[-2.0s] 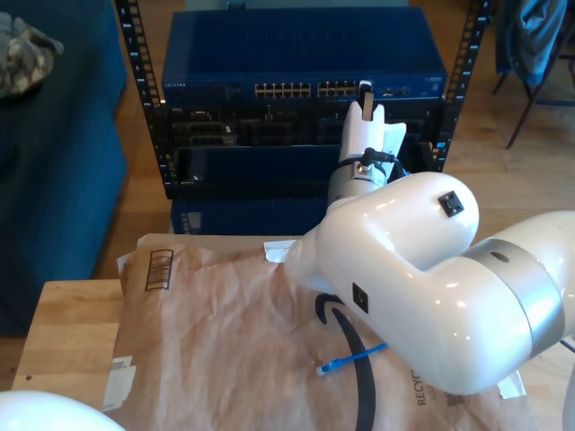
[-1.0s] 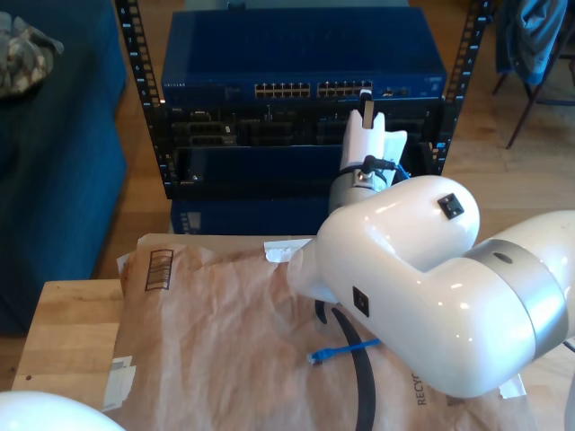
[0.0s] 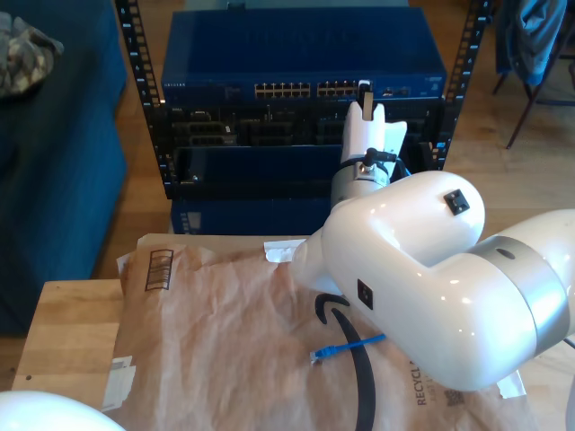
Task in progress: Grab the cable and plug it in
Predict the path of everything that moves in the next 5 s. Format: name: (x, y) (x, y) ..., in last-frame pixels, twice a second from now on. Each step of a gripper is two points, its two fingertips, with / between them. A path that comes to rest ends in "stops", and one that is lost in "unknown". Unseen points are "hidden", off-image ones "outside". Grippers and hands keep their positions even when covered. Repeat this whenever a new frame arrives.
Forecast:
robot's right gripper: (366, 89)/(365, 94) (370, 91)/(369, 96) (372, 87)/(371, 92) (371, 87)/(370, 92) (367, 80)/(366, 85) (368, 83)/(367, 89) (369, 81)/(368, 86) (366, 76)/(365, 81) (359, 70)/(358, 76) (358, 78)/(356, 87) (354, 81)/(350, 107)

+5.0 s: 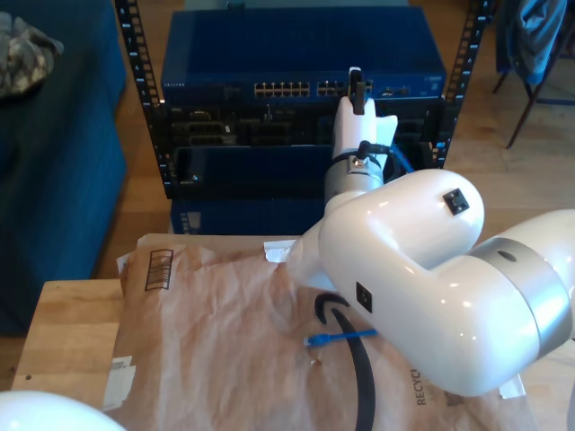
blue ethernet cable: (428, 230) (431, 234) (434, 239) (443, 239) (446, 237) (450, 235) (447, 236) (440, 237) (445, 233) stops
robot's right gripper: (354, 81)/(350, 107) (364, 91)/(360, 118) (370, 103)/(366, 131) (388, 104)/(385, 129) (394, 106)/(391, 126) (400, 102)/(397, 117) (410, 113)/(408, 118) (381, 105)/(379, 110) (378, 107)/(377, 112) stops

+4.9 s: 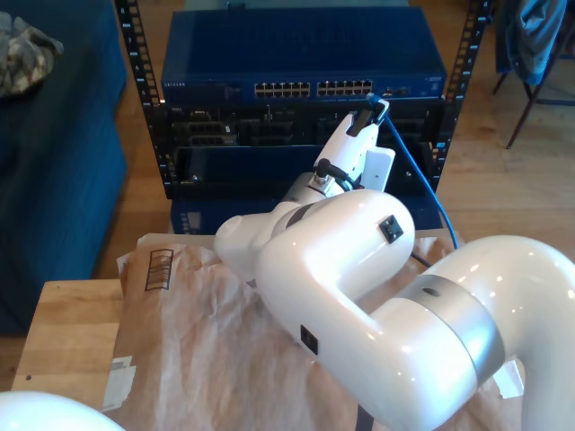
robot's right gripper: (380, 110)/(379, 115) (373, 103)/(373, 108) (378, 103)/(377, 107) (377, 100)/(377, 105) (378, 97)/(378, 102) (379, 99)/(378, 104) (370, 98)/(370, 103) (370, 96)/(369, 100) (370, 97)/(369, 101) (378, 97)/(377, 102) (377, 97)/(376, 102)

